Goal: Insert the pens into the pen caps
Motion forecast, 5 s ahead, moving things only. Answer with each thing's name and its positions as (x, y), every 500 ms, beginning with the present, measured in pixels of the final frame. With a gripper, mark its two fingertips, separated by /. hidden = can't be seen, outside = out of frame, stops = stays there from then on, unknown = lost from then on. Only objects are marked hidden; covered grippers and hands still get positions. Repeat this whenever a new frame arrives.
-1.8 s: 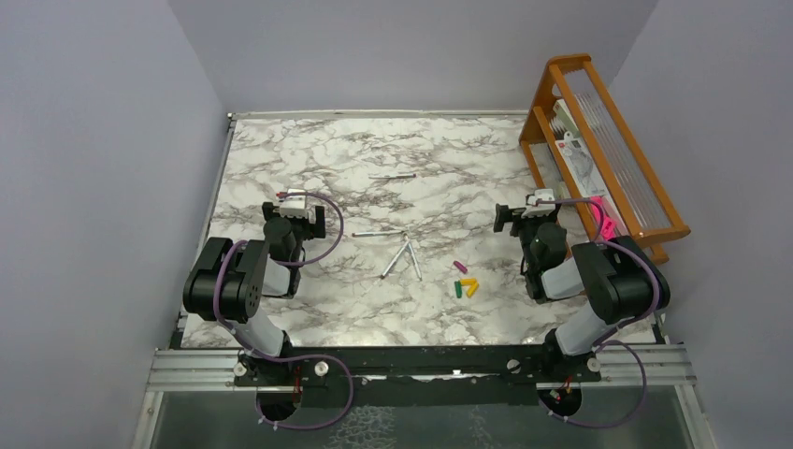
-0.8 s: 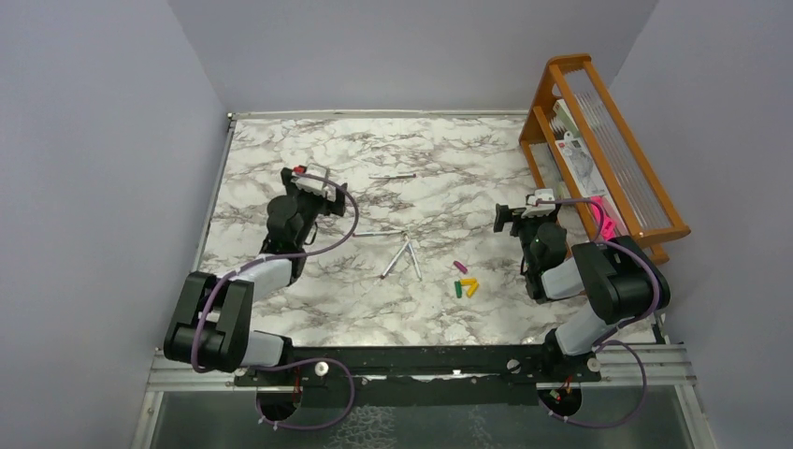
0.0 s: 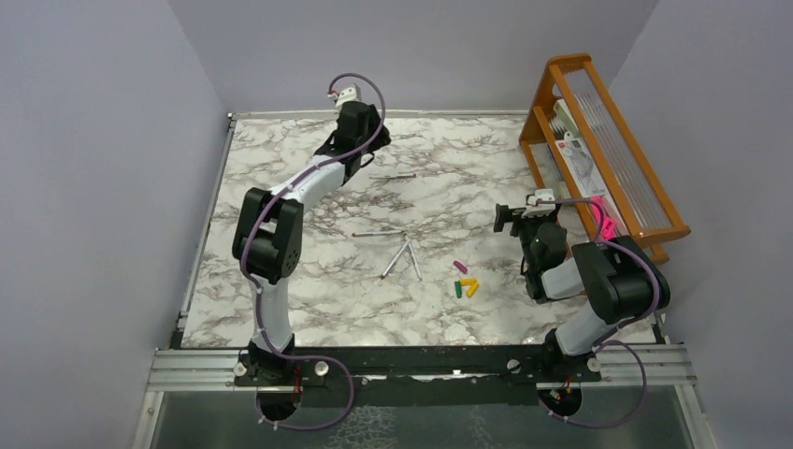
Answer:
white pen: (393, 176) (393, 176) (393, 176) (394, 181) (396, 201) (398, 214) (397, 222) (396, 228) (395, 232) stops
robot's left gripper: (371, 137)/(386, 132) (403, 143)/(406, 142) (396, 163)/(398, 162) (387, 179)/(387, 179) (383, 189)/(383, 189) (383, 195)/(384, 195) (368, 188)/(385, 188) (330, 198)/(357, 192) (320, 201)/(348, 195) (318, 205)/(345, 198) (317, 208)/(344, 201)
robot's right gripper: (498, 203)/(534, 200) (498, 203)/(534, 200) (498, 203)/(534, 200) (498, 203)/(534, 200) (498, 183)/(537, 174) (471, 175)/(500, 158) (404, 203)/(420, 184) (398, 215)/(409, 200) (400, 227)/(411, 212) (405, 229)/(419, 211) (403, 221)/(417, 204)

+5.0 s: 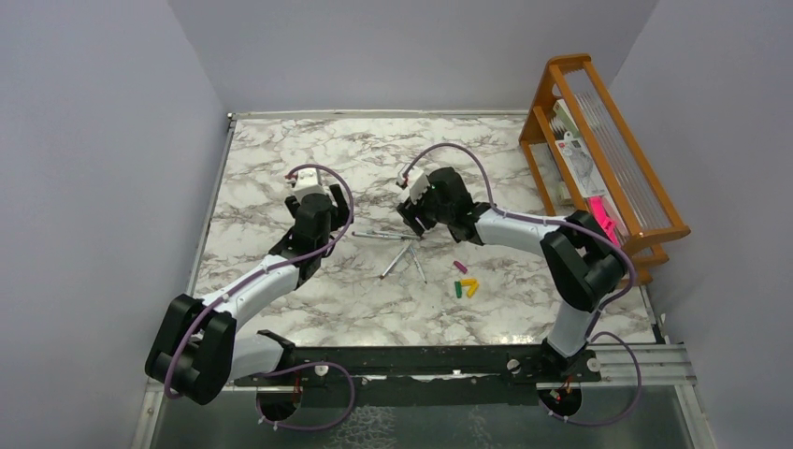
white pen: (396, 234) (396, 234) (398, 229) (404, 215) (407, 214) (397, 200) (390, 202) (390, 198) (388, 193) (385, 196) (383, 203)
robot's left gripper: (317, 208)/(343, 201) (316, 210)/(339, 204) (313, 211)/(337, 206) (309, 216)/(341, 204) (368, 201)/(390, 196) (389, 186)/(400, 193) (398, 191)/(400, 193) (398, 195)/(400, 198) (399, 195)/(399, 195) (393, 198)/(394, 199) (391, 205)/(392, 206)
robot's right gripper: (404, 222)/(417, 204) (403, 233)/(414, 219) (404, 233)/(410, 225) (408, 224)/(409, 223) (412, 215)/(414, 214) (403, 210)/(404, 208) (394, 214)/(395, 213) (394, 211)/(394, 210) (397, 218)/(401, 210) (433, 217)/(447, 214) (448, 261)/(468, 255)

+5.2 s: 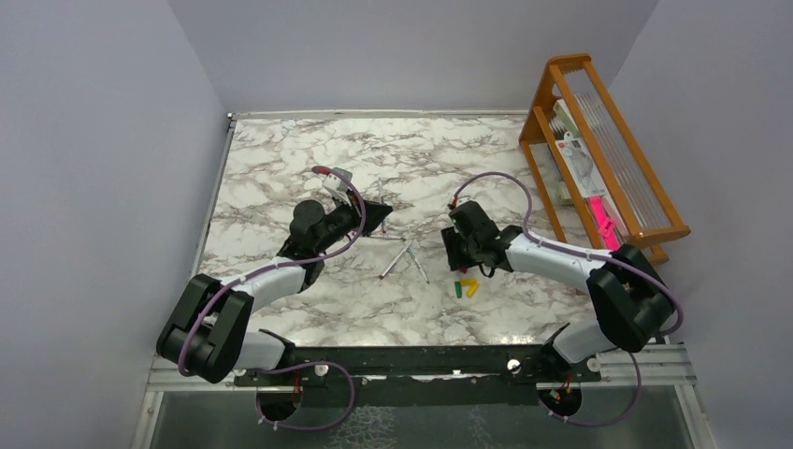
white pen: (382, 206) (381, 205) (380, 205) (380, 205) (380, 205) (384, 207) (405, 220) (419, 226) (425, 231) stops
green pen cap: (457, 289) (457, 289) (457, 289) hidden hidden hidden (438, 203) (431, 188) stops
robot's left gripper: (391, 206)/(391, 207) (390, 206)/(391, 206) (390, 205)/(390, 206) (389, 205)/(390, 205) (389, 205)/(390, 205) (390, 206)/(391, 206) (415, 222)/(416, 222) (432, 231)/(432, 232) stops
robot's right gripper: (451, 261)/(468, 256) (456, 267)/(465, 264) (448, 284)/(462, 280) (450, 292)/(465, 289) (451, 287)/(458, 285) (449, 273)/(451, 272) (436, 193)/(438, 193) (431, 177)/(432, 176) (426, 184)/(428, 183) stops

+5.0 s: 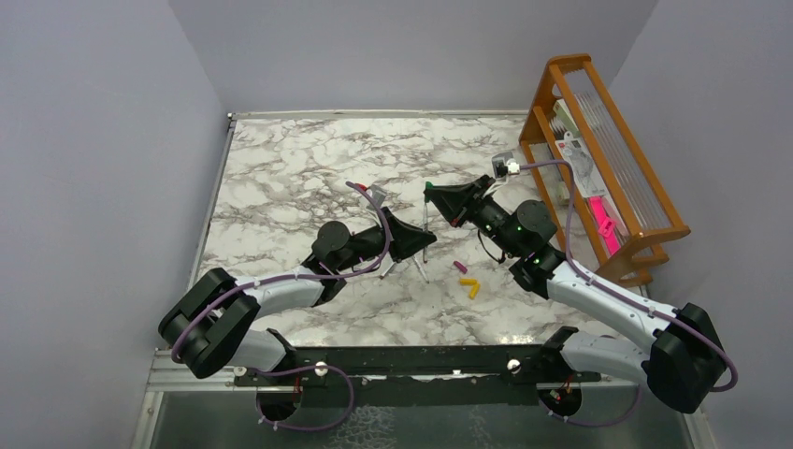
green pen cap: (428, 191) (430, 195) (431, 197) (430, 197) (429, 197) (428, 199) (429, 205) (436, 206) (439, 207) (441, 207) hidden
robot's left gripper: (435, 235)/(436, 236) (435, 237)/(435, 238) (435, 239)/(436, 240) (435, 239)/(435, 240) (435, 240)/(436, 241) (435, 240)/(435, 240) (437, 235)/(437, 235) (442, 232)/(443, 233) (444, 231)/(445, 231) (441, 232)/(442, 233) (415, 218)/(416, 218)
robot's right gripper: (428, 188)/(430, 187) (428, 191)/(429, 190) (430, 196)/(431, 195) (429, 196)/(431, 195) (428, 196)/(430, 195) (427, 197)/(428, 196) (427, 206)/(429, 205) (435, 207)/(436, 206) (438, 208)/(440, 207) (439, 209)/(440, 208) (446, 220)/(457, 213)

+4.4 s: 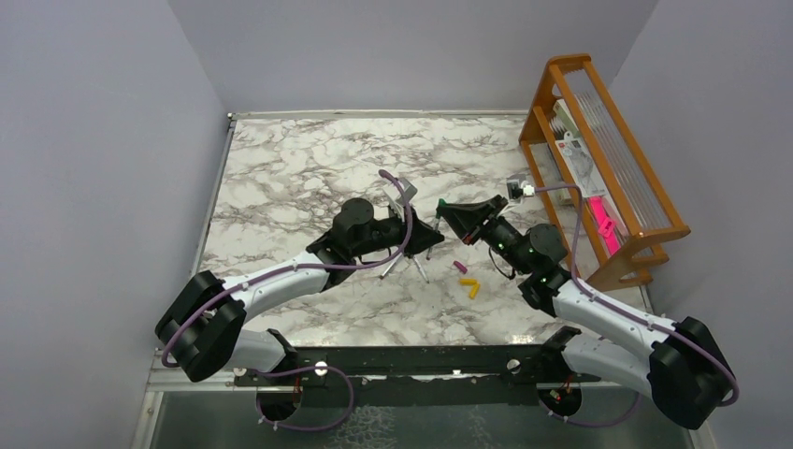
white pen: (435, 231) (418, 221) (401, 212) (384, 202) hidden (384, 202) stops
green pen cap: (441, 207) hidden hidden hidden hidden (385, 184) stops
robot's left gripper: (442, 232)/(442, 233) (418, 226)/(419, 226) (401, 183)/(402, 183) (381, 198)/(388, 199) (382, 204)/(401, 210) (398, 242)/(411, 254) (396, 252)/(408, 261) (402, 256)/(404, 257) (417, 240)/(419, 241) (429, 239)/(430, 241) (430, 237)/(433, 241)
robot's right gripper: (438, 209)/(439, 208) (442, 221)/(453, 214) (443, 236)/(455, 232) (440, 242)/(453, 238) (439, 243)/(452, 240) (437, 237)/(448, 234) (437, 237)/(448, 234) (438, 237)/(449, 234) (430, 231)/(446, 227) (425, 222)/(427, 222) (425, 221)/(427, 220)

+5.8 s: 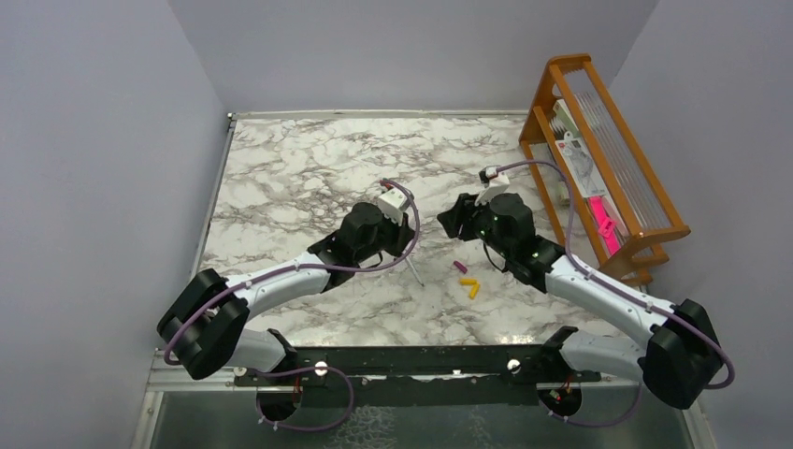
magenta pen cap: (460, 267) hidden hidden (461, 264) (459, 258) (456, 246) (454, 241) (454, 241) hidden hidden hidden
robot's right gripper: (440, 216)/(452, 214) (452, 259)/(453, 258) (454, 268)/(455, 268) (464, 271)/(465, 271) (465, 261)/(466, 260) (462, 246)/(467, 245) (456, 232)/(473, 232) (447, 234)/(461, 234) (447, 233)/(452, 233) (450, 236)/(459, 236) (456, 238)/(458, 238)

